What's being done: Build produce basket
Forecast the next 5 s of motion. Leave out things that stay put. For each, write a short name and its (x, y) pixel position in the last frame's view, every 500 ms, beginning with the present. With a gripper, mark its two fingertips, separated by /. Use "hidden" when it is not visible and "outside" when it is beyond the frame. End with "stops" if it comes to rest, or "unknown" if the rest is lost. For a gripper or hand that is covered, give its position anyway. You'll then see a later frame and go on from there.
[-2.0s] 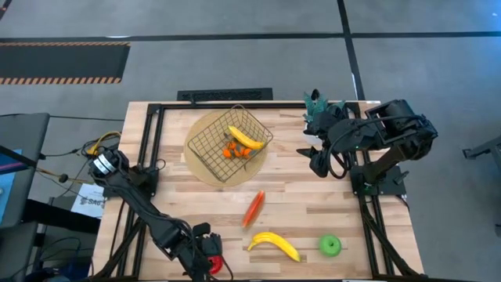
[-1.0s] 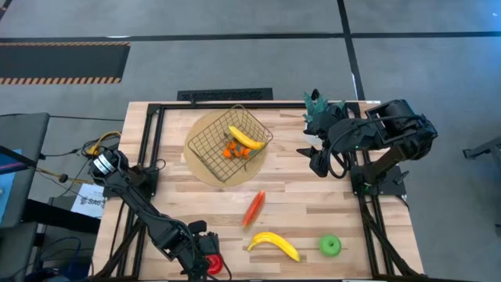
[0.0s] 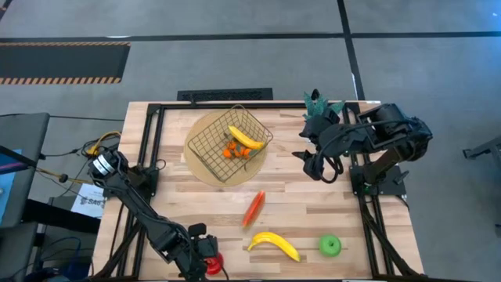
red apple: (212, 263) (224, 269) (225, 265) (227, 260) (230, 257) (221, 251) (208, 244) (209, 242) stops
robot's left gripper: (210, 256)/(209, 265) (215, 260)/(215, 268) (215, 261)/(215, 269) (220, 253)/(220, 261) (223, 249)/(223, 257) (209, 243)/(210, 250) (204, 243)/(206, 251) (195, 245)/(197, 252) (203, 236)/(205, 243) (207, 231)/(209, 238) (206, 235)/(206, 242)
robot's right gripper: (291, 155)/(299, 136) (291, 155)/(298, 137) (291, 155)/(298, 137) (291, 155)/(298, 137) (291, 155)/(298, 137) (291, 155)/(298, 137) (291, 155)/(298, 136) (291, 155)/(298, 136) (291, 155)/(298, 136) (292, 154)/(299, 136) (315, 142)/(321, 124)

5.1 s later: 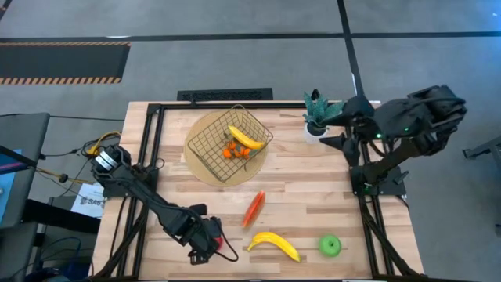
red apple: (212, 241) (211, 241) (211, 240) (211, 240) (211, 240) (211, 240) (211, 240) (211, 240) (214, 236) (224, 220) (233, 202)
robot's left gripper: (208, 233)/(208, 241) (213, 220)/(215, 227) (243, 197)/(247, 203) (214, 221)/(216, 228) (193, 238)/(196, 246) (189, 242)/(189, 250) (184, 243)/(183, 251) (197, 246)/(195, 253) (198, 255)/(198, 255) (222, 232)/(222, 232) (234, 209)/(234, 209)
robot's right gripper: (318, 141)/(324, 124) (320, 141)/(325, 124) (317, 139)/(323, 122) (316, 140)/(322, 123) (289, 172)/(294, 154) (246, 220)/(249, 213) (219, 248)/(219, 248) (226, 231)/(227, 231) (272, 202)/(272, 202) (274, 209)/(274, 209) (275, 209)/(275, 209)

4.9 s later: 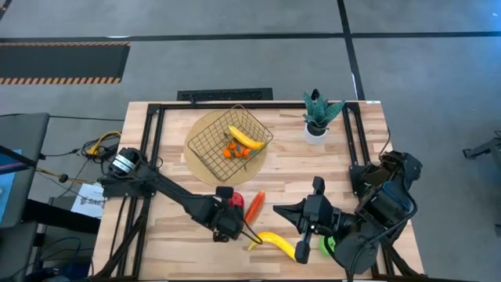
robot's left gripper: (232, 213)/(232, 213) (219, 208)/(219, 208) (233, 210)/(233, 210) (230, 206)/(230, 206) (220, 210)/(220, 210) (222, 210)/(222, 210) (228, 207)/(228, 207) (232, 199)/(232, 199) (232, 200)/(232, 200) (215, 200)/(215, 200) (194, 198)/(194, 198)
robot's right gripper: (274, 209)/(275, 209) (276, 211)/(276, 211) (276, 212)/(277, 211) (289, 203)/(289, 203) (288, 197)/(288, 197) (314, 165)/(314, 165) (320, 168)/(320, 168) (308, 182)/(308, 182) (290, 192)/(290, 192) (279, 196)/(280, 194) (262, 197)/(262, 192)

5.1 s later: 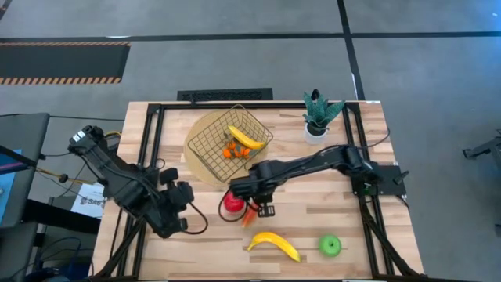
watermelon slice: (254, 209) (254, 209) (255, 206) (254, 195) (246, 149) (236, 132) (225, 146) (225, 157) (222, 161) stops
robot's left gripper: (192, 199)/(192, 199) (187, 203)/(187, 203) (185, 203)/(185, 203) (186, 203)/(186, 203) (186, 203)/(186, 203) (187, 202)/(187, 202) (187, 202)/(187, 202) (187, 202)/(187, 202) (187, 202)/(187, 202) (187, 203)/(187, 203) (204, 207)/(204, 207)
robot's right gripper: (262, 198)/(261, 192) (261, 211)/(257, 202) (257, 210)/(253, 201) (261, 204)/(260, 201) (248, 150)/(249, 147) (224, 132)/(225, 130) (219, 153)/(220, 151) (231, 161)/(231, 159) (226, 164)/(231, 152) (236, 169)/(243, 155) (256, 208)/(268, 194)

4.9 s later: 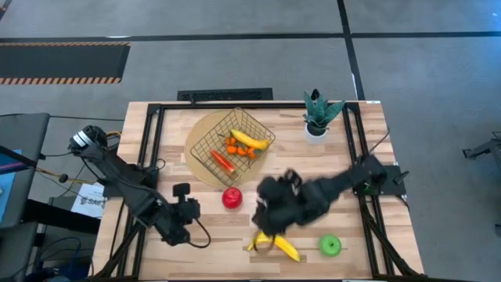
red apple: (232, 198) (232, 198) (232, 198) (232, 198) (232, 198) (232, 198) (232, 198) (234, 199) (236, 201) (234, 200) (246, 188)
robot's left gripper: (199, 213)/(199, 213) (210, 204)/(210, 204) (212, 205)/(212, 205) (212, 209)/(212, 209) (214, 207)/(214, 207) (218, 198)/(218, 198) (219, 197)/(219, 197) (223, 202)/(223, 202) (222, 202)/(222, 202) (225, 203)/(225, 203) (229, 202)/(229, 202)
robot's right gripper: (255, 199)/(267, 184) (257, 217)/(265, 213) (255, 200)/(255, 200) (264, 185)/(264, 185) (292, 180)/(292, 180) (251, 187)/(251, 187) (249, 197)/(249, 197) (237, 194)/(237, 194) (246, 203)/(246, 203) (244, 200)/(244, 200) (239, 194)/(239, 194)

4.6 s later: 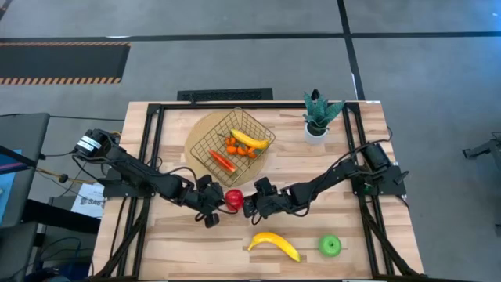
red apple: (234, 200) (249, 185) (263, 170) (289, 137) (298, 116) (297, 112) (295, 111) (297, 111) (298, 110) (300, 110) (305, 112)
robot's left gripper: (225, 203)/(225, 203) (233, 202)/(233, 202) (237, 195)/(237, 195) (236, 196)/(236, 196) (234, 207)/(234, 207) stops
robot's right gripper: (242, 199)/(242, 199) (239, 194)/(239, 194) (227, 204)/(227, 204) (236, 210)/(236, 210) (278, 194)/(278, 194) (308, 201)/(308, 201) (306, 205)/(306, 205) (301, 203)/(301, 203) (295, 202)/(295, 202) (287, 201)/(287, 201) (277, 174)/(277, 174)

